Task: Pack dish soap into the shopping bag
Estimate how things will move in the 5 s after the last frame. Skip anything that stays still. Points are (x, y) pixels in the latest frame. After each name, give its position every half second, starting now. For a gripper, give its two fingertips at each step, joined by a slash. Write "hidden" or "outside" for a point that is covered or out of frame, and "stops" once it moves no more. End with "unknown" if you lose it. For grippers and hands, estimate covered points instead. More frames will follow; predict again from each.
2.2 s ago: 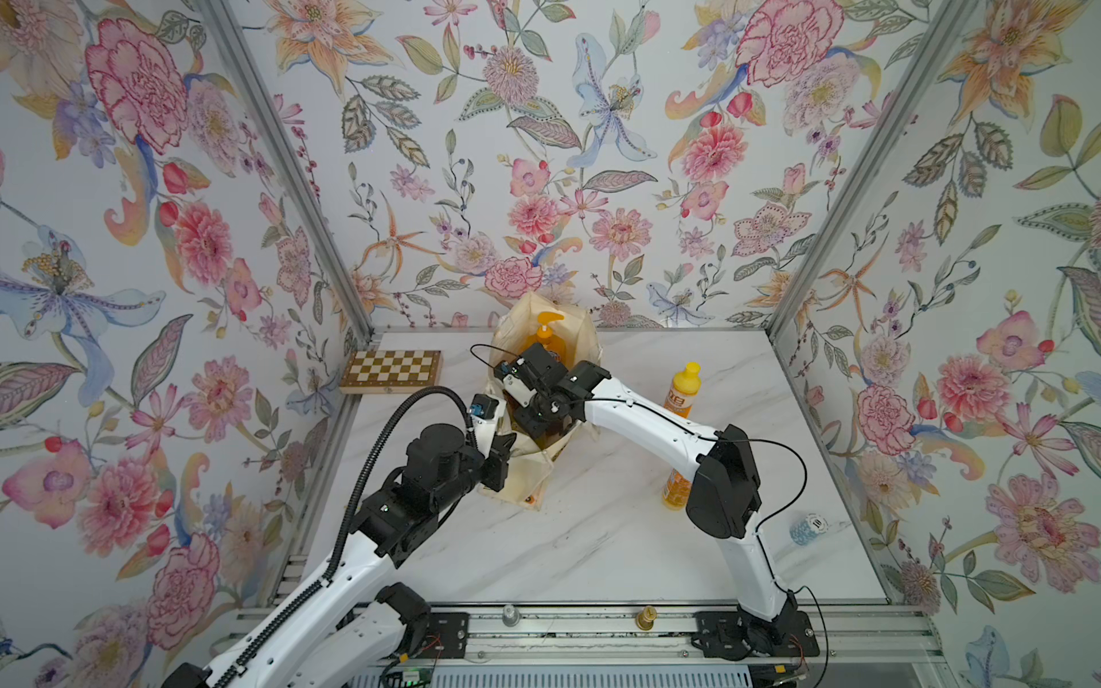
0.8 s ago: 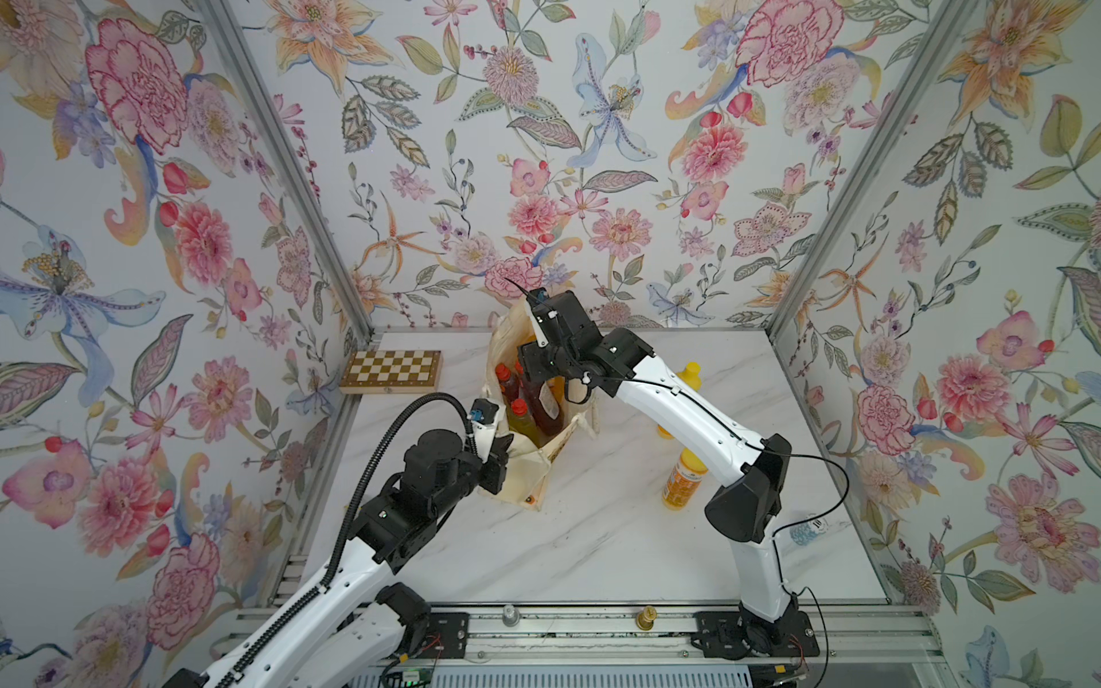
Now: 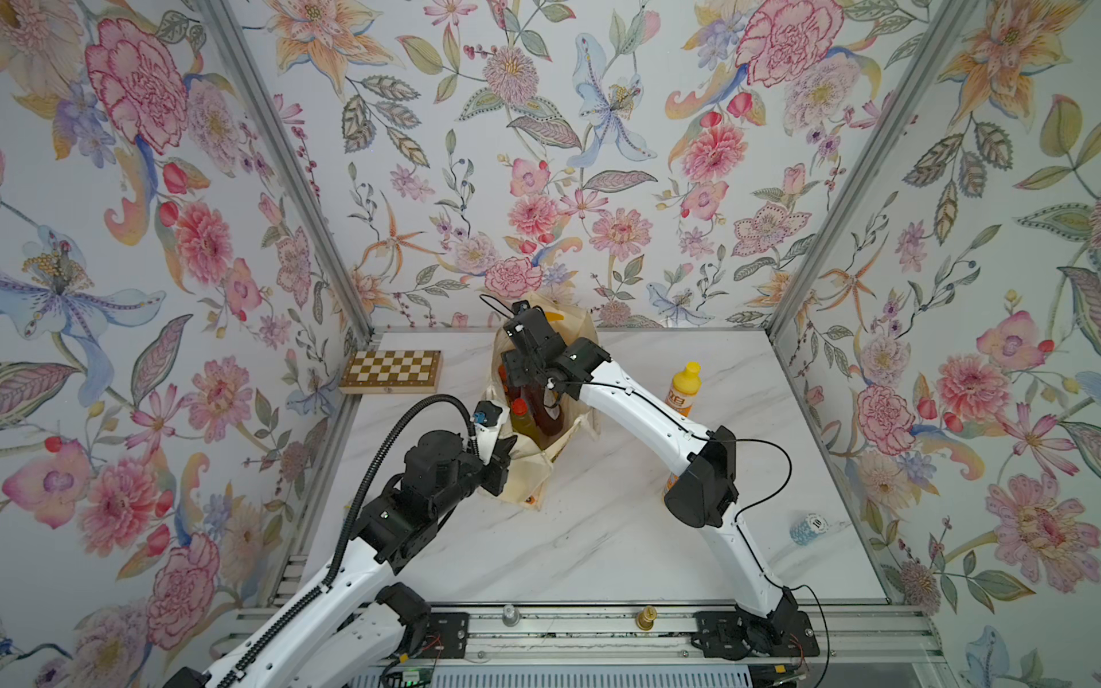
robot's right gripper: (509, 363)/(537, 354) (504, 361)/(531, 354) (511, 357)/(532, 353) (530, 370)/(547, 366) (547, 370)/(560, 368) (537, 371)/(557, 368) (538, 350)/(562, 347) (596, 343)/(629, 340) (671, 381)/(719, 385) (670, 383)/(718, 386) (670, 377)/(706, 378)

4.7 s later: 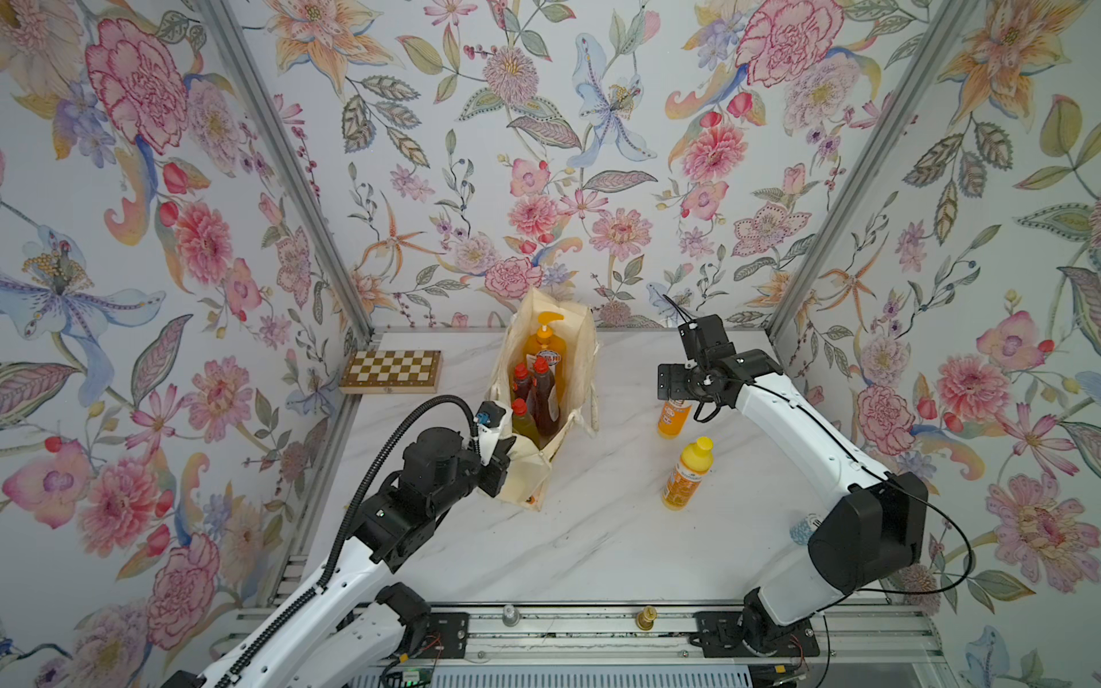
orange soap bottle with yellow cap: (680, 401) (680, 401) (680, 401) (674, 388) (661, 355) (643, 333) (603, 350) (559, 374) (545, 402) (533, 406) (523, 427)
robot's right gripper: (664, 384)/(709, 385) (670, 380)/(706, 381) (674, 384)/(697, 385) (665, 388)/(688, 386) (656, 332)/(683, 327) (646, 319)/(672, 312) (584, 323)/(606, 312) (550, 352)/(571, 340) (539, 385)/(559, 373) (524, 397)/(543, 386) (511, 416)/(528, 405)

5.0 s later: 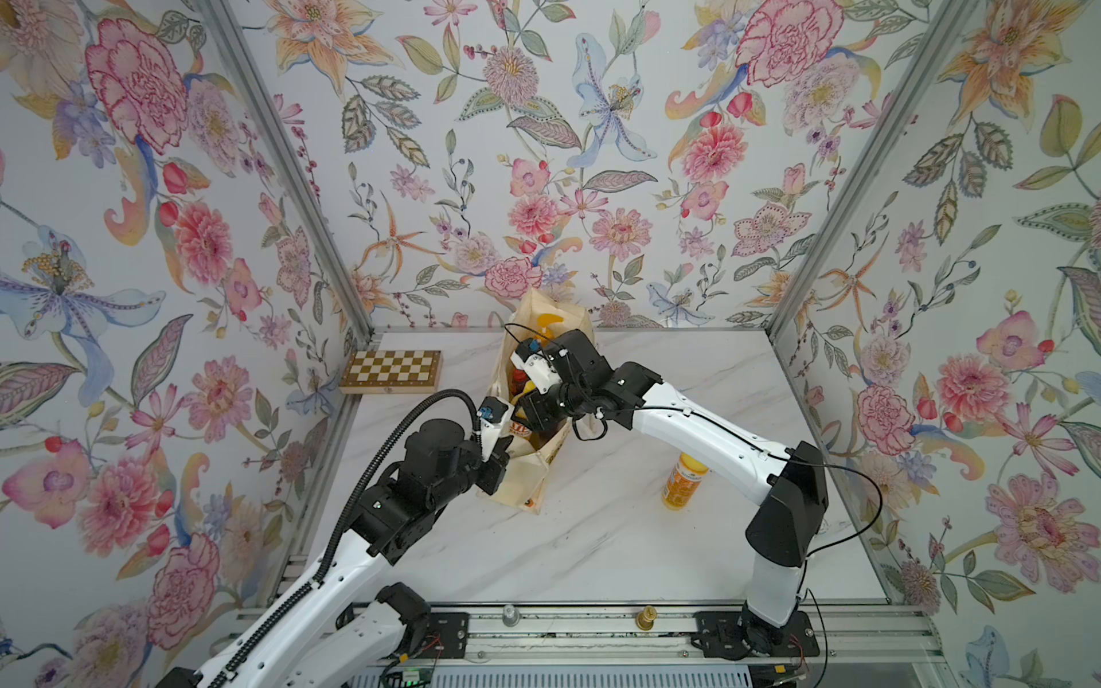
robot's right gripper: (511, 416)/(528, 405) (504, 426)/(521, 415) (500, 429)/(517, 417) (498, 431)/(515, 418) (498, 433)/(515, 419) (498, 435)/(517, 419) (497, 418)/(519, 400) (509, 404)/(535, 385) (581, 390)/(619, 382) (640, 405)/(690, 401) (676, 442)/(728, 443)

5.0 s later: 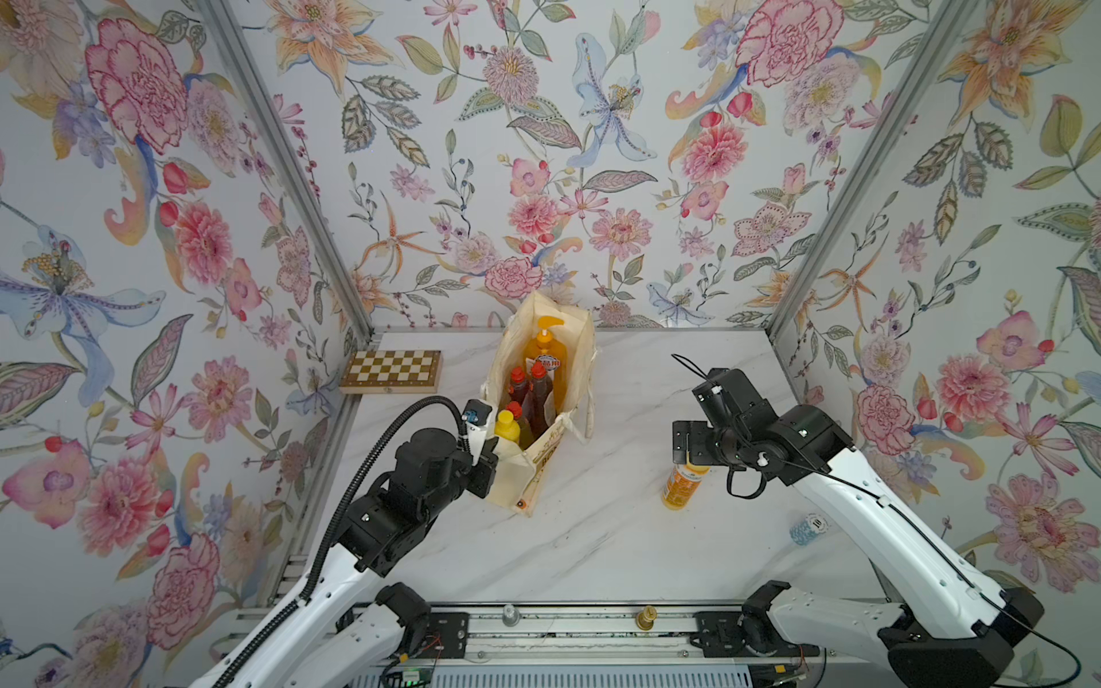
orange soap bottle with yellow cap: (688, 473) (688, 473) (688, 473) (688, 473) (687, 473) (681, 470) (671, 465) (661, 459) (651, 453) (642, 438) (644, 381)
robot's right gripper: (676, 442)/(728, 443) (672, 461)/(719, 464) (671, 454)/(711, 458) (678, 450)/(704, 452) (681, 450)/(701, 451) (676, 451)/(696, 450) (666, 443)/(686, 441) (656, 428)/(675, 426) (642, 427)/(661, 424) (630, 418)/(648, 414) (638, 362)/(658, 358)

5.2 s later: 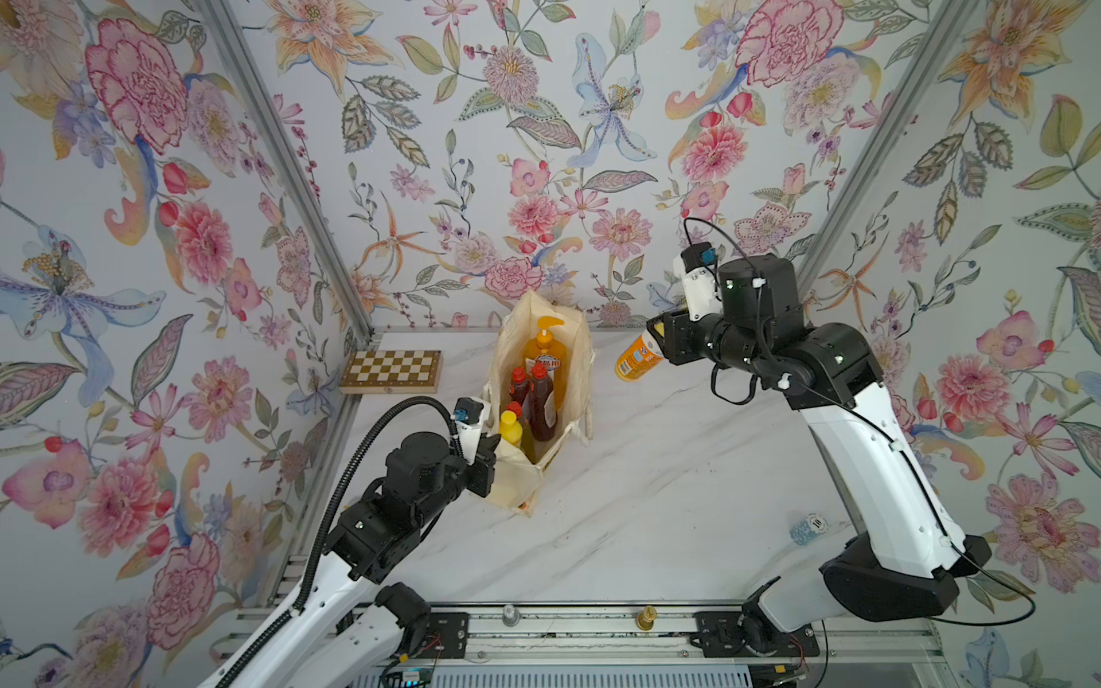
orange soap bottle with yellow cap: (649, 347) (650, 393) (650, 434) (646, 442) stops
robot's right gripper: (649, 325)/(670, 320) (639, 327)/(659, 321) (641, 414)/(660, 410) (640, 421)/(658, 419) (633, 414)/(665, 411) (611, 384)/(646, 384) (569, 412)/(610, 411) (563, 429)/(582, 426) (556, 432)/(566, 431) (562, 439)/(571, 438) (569, 438)/(577, 436)

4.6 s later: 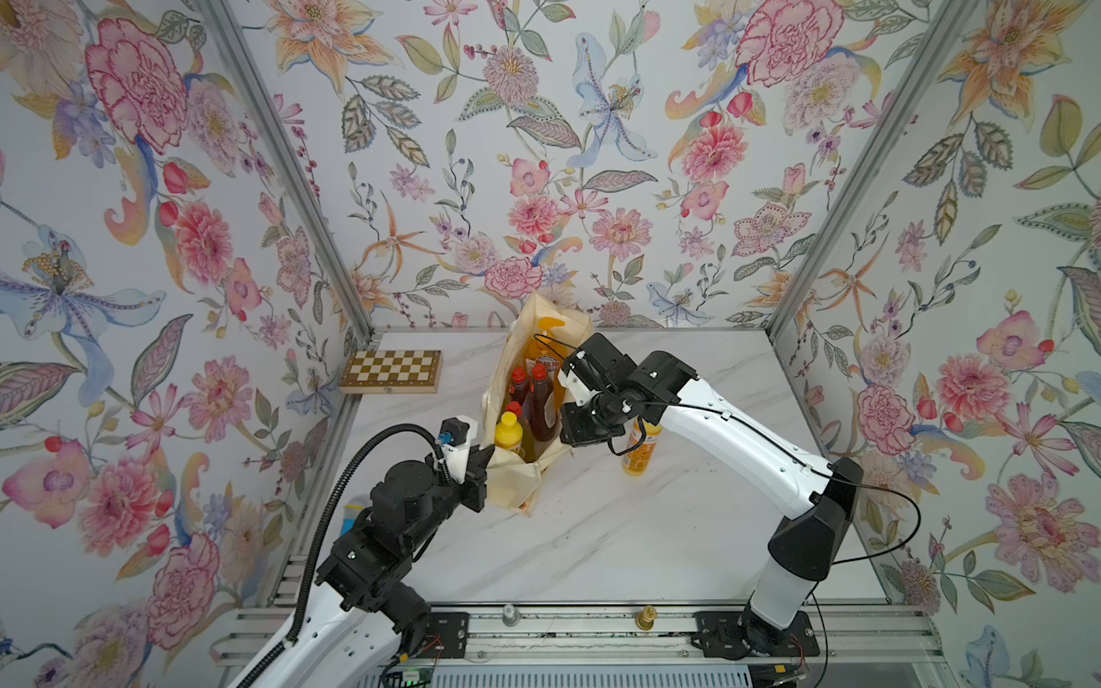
orange soap bottle with yellow cap: (642, 442) (642, 442) (642, 442) (642, 442) (642, 442) (642, 442) (642, 442) (642, 442) (632, 428) (622, 391) (621, 356)
robot's right gripper: (563, 439)/(571, 438) (568, 435)/(580, 433) (590, 386)/(622, 387) (641, 415)/(692, 422) (633, 427)/(673, 429) (631, 425)/(666, 427) (633, 427)/(664, 429) (633, 418)/(661, 420) (635, 423)/(650, 423) (622, 373)/(639, 370) (611, 318)/(629, 313)

